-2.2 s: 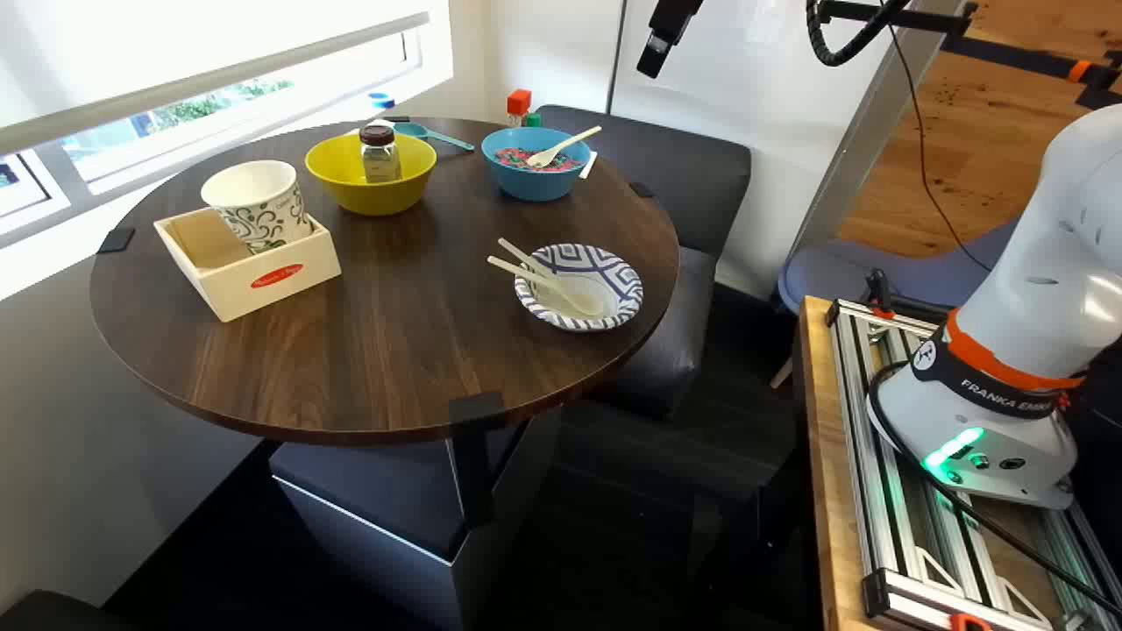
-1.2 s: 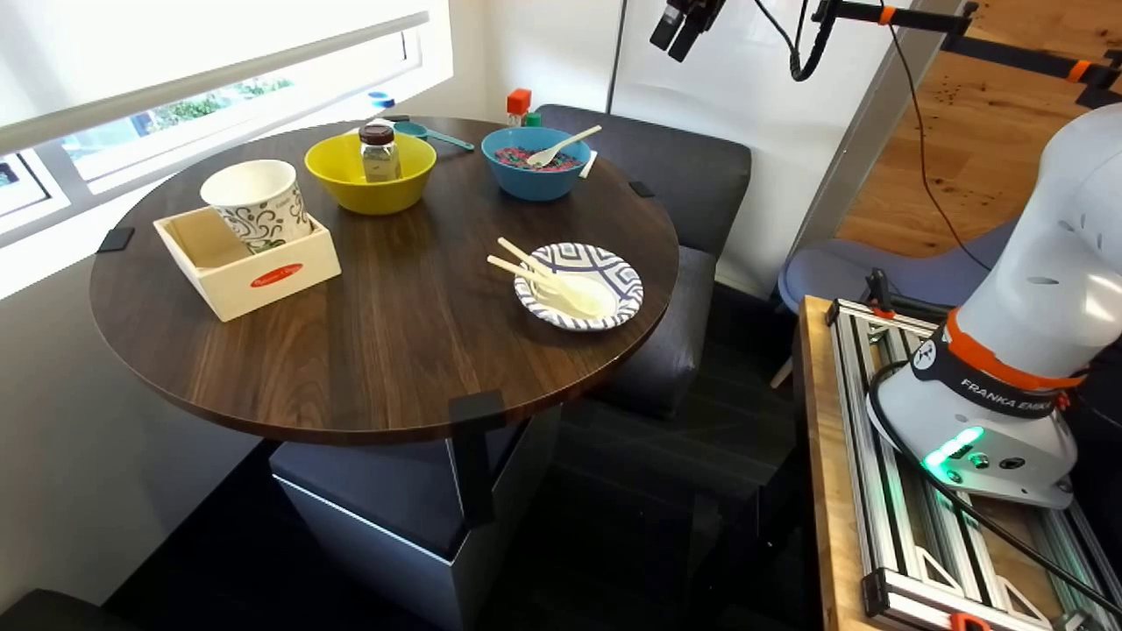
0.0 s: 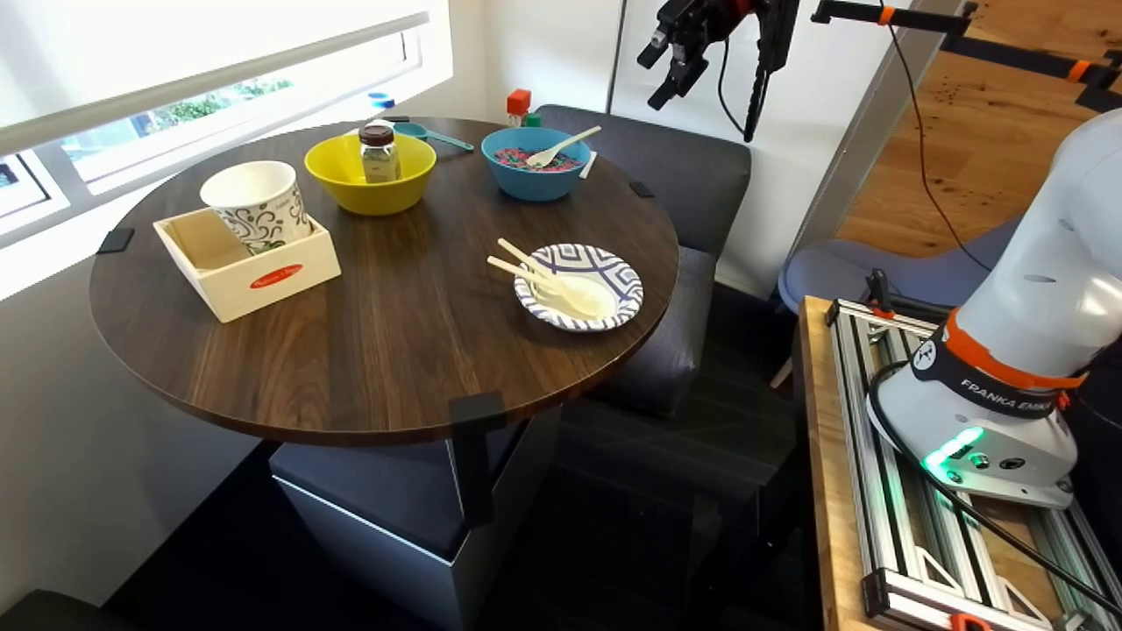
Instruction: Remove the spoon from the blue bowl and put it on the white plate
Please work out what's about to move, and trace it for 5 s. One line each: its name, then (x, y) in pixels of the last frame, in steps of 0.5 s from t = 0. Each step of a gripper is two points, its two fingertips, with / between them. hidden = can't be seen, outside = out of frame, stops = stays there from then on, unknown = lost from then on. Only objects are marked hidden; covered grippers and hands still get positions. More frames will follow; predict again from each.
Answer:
gripper: (653, 108)/(644, 70) (640, 129)/(638, 79) (620, 142)/(609, 99) (597, 127)/(585, 98) (593, 136)/(579, 106) (600, 125)/(585, 88) (597, 95)/(586, 54) (602, 113)/(589, 75) (602, 131)/(586, 93) (594, 137)/(581, 101) (589, 135)/(580, 109)

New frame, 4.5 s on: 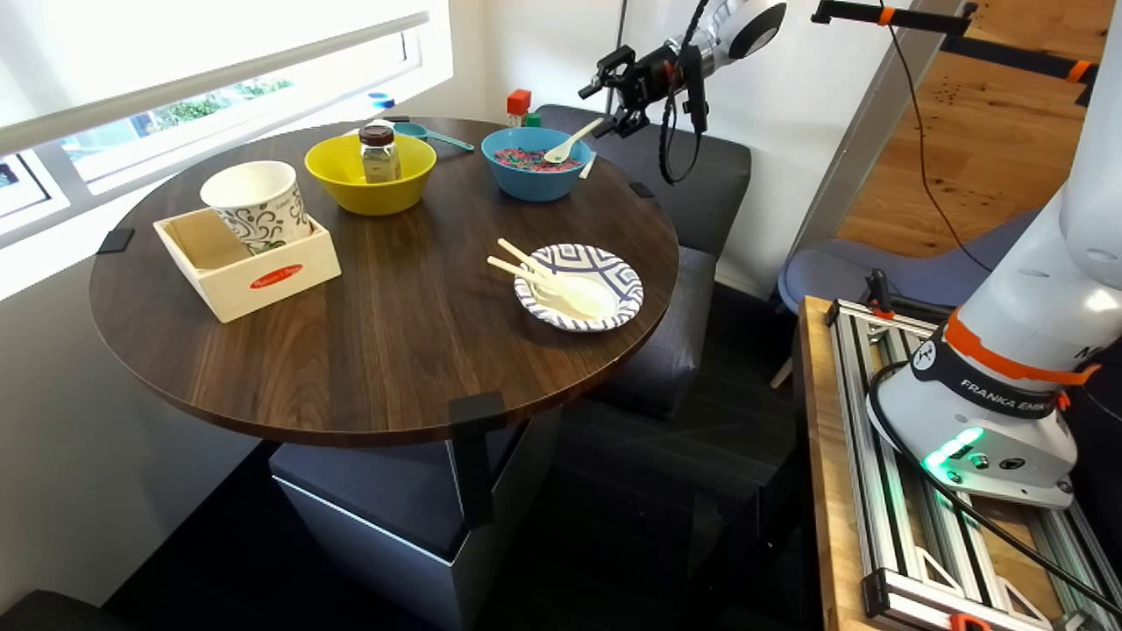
cream plastic spoon: (570, 142) (570, 142) (568, 142) (568, 127) (572, 82) (551, 89) (579, 108) (628, 132) (631, 135) (617, 168) (602, 201)
gripper: (593, 137)/(581, 101) (589, 135)/(580, 110) (583, 130)/(582, 127) (578, 107)/(578, 105) (585, 54)/(584, 52) (562, 54)/(562, 53) (568, 64)/(568, 63) (623, 79)/(624, 77) (622, 83)/(622, 81) (590, 137)/(589, 136) (592, 176)/(591, 174)

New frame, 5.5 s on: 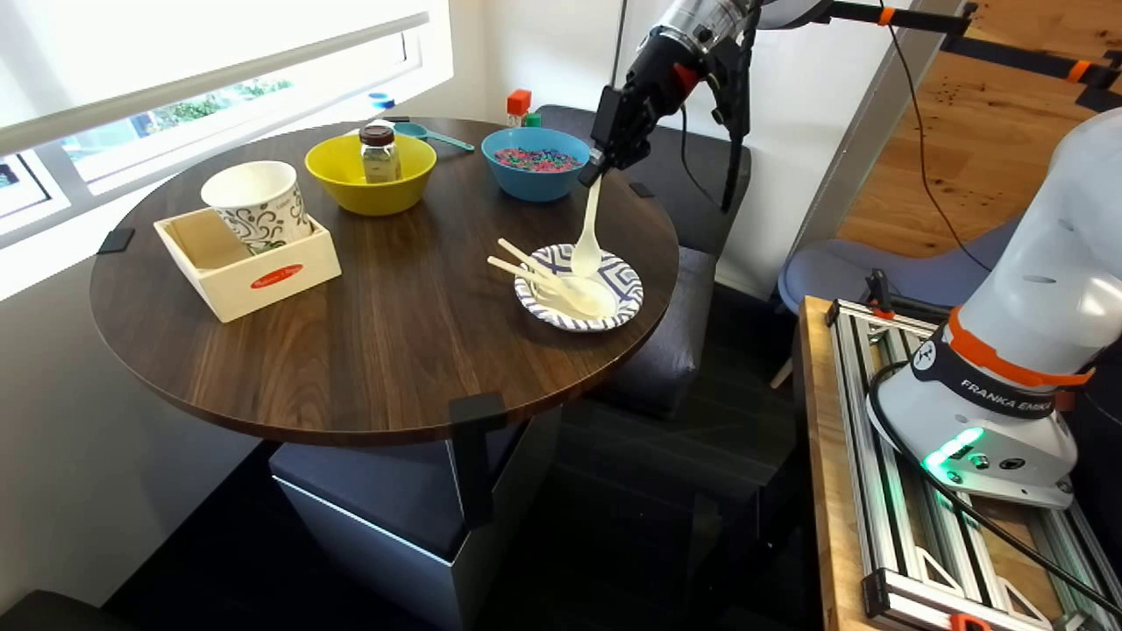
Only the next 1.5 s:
cream plastic spoon: (589, 231) (586, 253) (576, 232) (587, 276)
gripper: (587, 189)/(586, 187) (588, 215)/(580, 207) (596, 192)/(572, 182) (604, 182)/(573, 178)

